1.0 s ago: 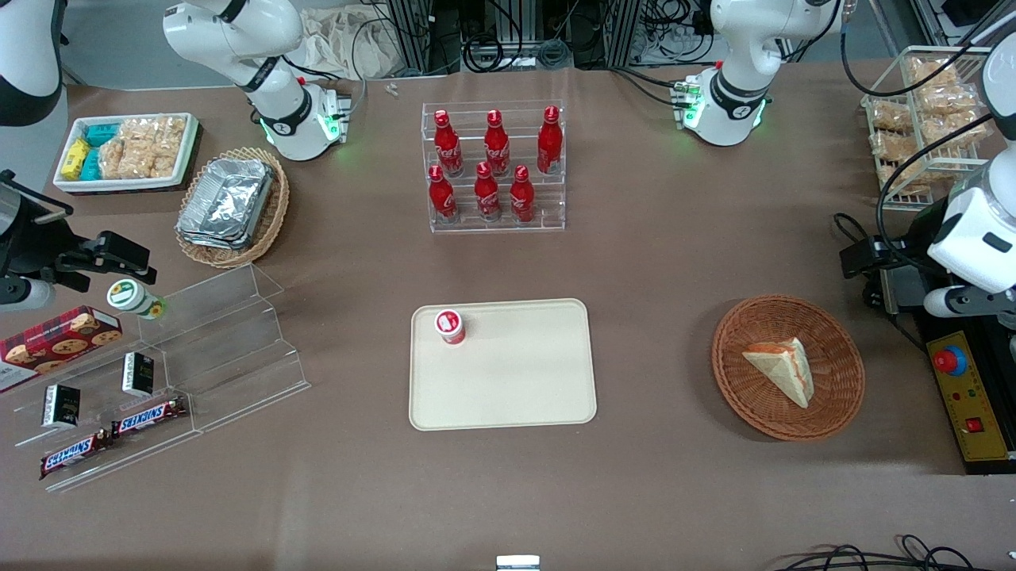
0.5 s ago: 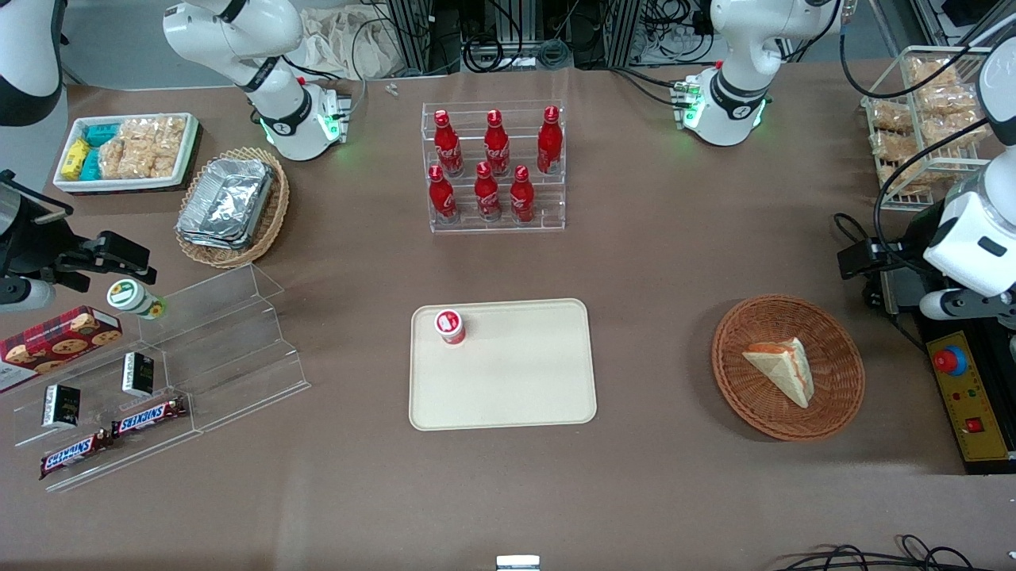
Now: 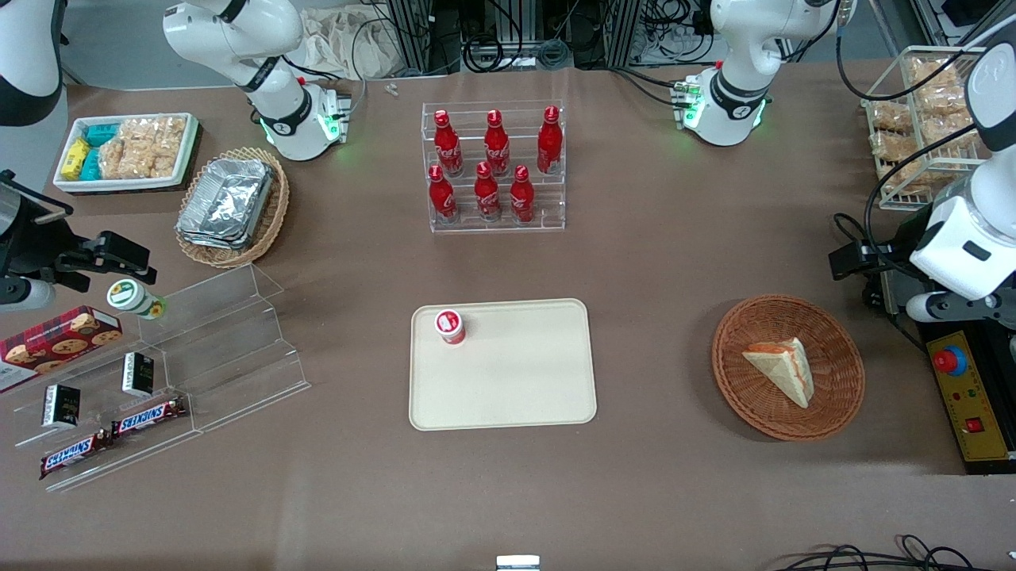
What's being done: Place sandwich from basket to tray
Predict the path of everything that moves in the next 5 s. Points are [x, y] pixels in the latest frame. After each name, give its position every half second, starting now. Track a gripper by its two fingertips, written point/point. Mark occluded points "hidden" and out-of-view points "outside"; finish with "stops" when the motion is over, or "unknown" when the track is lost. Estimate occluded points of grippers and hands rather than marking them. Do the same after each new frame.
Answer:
triangular sandwich: [783, 368] [783, 368] [783, 368] [783, 368] [783, 368] [783, 368] [785, 368] [799, 364] [815, 331] [749, 324] [646, 330]
gripper: [834, 278]/[900, 272] [838, 278]/[901, 271] [812, 326]/[865, 318] [805, 353]/[851, 339] [783, 376]/[817, 349] [775, 375]/[805, 347] [783, 367]/[797, 354] [799, 360]/[803, 354] [823, 322]/[829, 316] [749, 312]/[757, 309] [637, 310]/[645, 309]

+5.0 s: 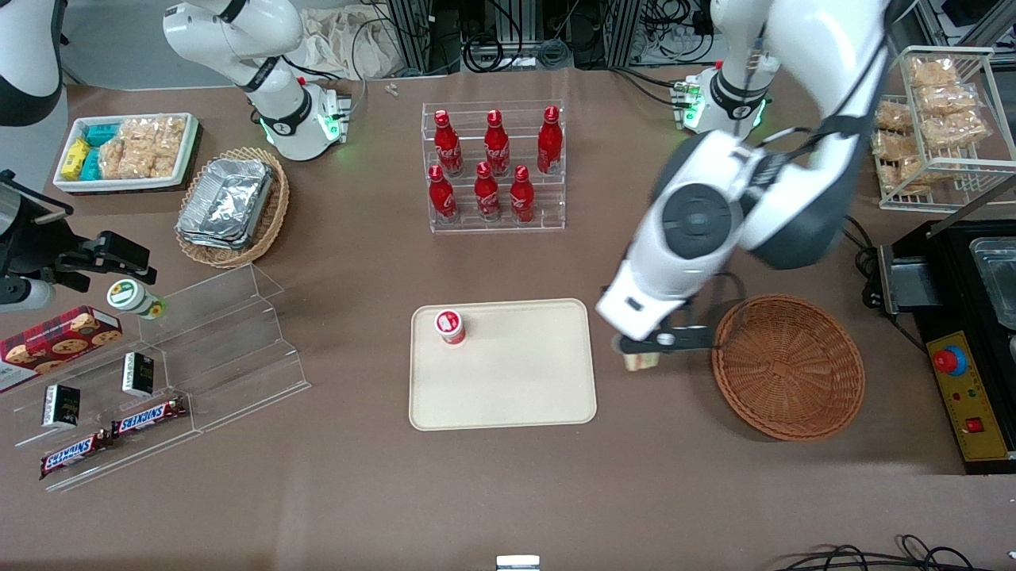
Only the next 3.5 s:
triangular sandwich: [641, 330] [570, 354] [554, 363] stops
gripper: [631, 309]/[639, 309] [561, 336]/[568, 335] [552, 349]/[561, 349] [566, 343]/[607, 340] [686, 308]/[745, 301] [823, 303]/[887, 297] [839, 301]/[902, 295] [865, 298]/[931, 299]

